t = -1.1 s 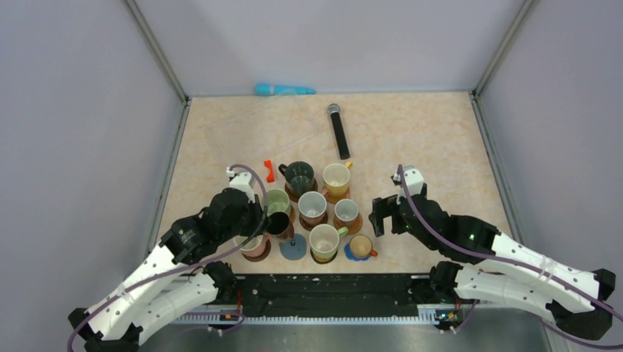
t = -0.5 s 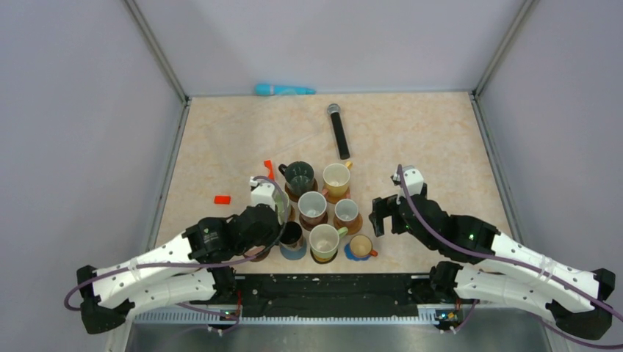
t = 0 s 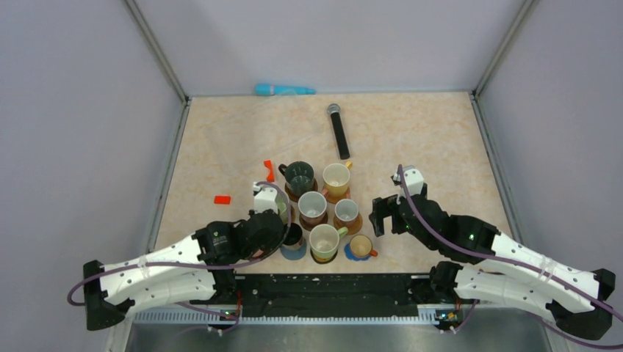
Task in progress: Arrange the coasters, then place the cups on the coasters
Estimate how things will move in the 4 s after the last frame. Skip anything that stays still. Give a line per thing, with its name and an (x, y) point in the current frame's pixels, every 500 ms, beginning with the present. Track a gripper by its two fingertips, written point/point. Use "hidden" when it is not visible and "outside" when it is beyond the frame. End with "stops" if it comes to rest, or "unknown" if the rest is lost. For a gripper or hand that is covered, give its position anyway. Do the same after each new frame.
robot's left gripper: (280, 230)/(281, 230) (282, 231)/(282, 231) (282, 232)/(283, 232) (281, 233)/(282, 233) (280, 233)/(283, 234) (276, 222)/(299, 226) (257, 181)/(289, 187) (239, 164)/(270, 165) (249, 181)/(275, 186)
robot's right gripper: (371, 215)/(401, 204) (371, 215)/(401, 204) (371, 215)/(401, 205) (371, 215)/(401, 205) (371, 215)/(401, 205) (371, 215)/(401, 205) (371, 215)/(400, 206) (372, 200)/(402, 197) (380, 193)/(409, 195)

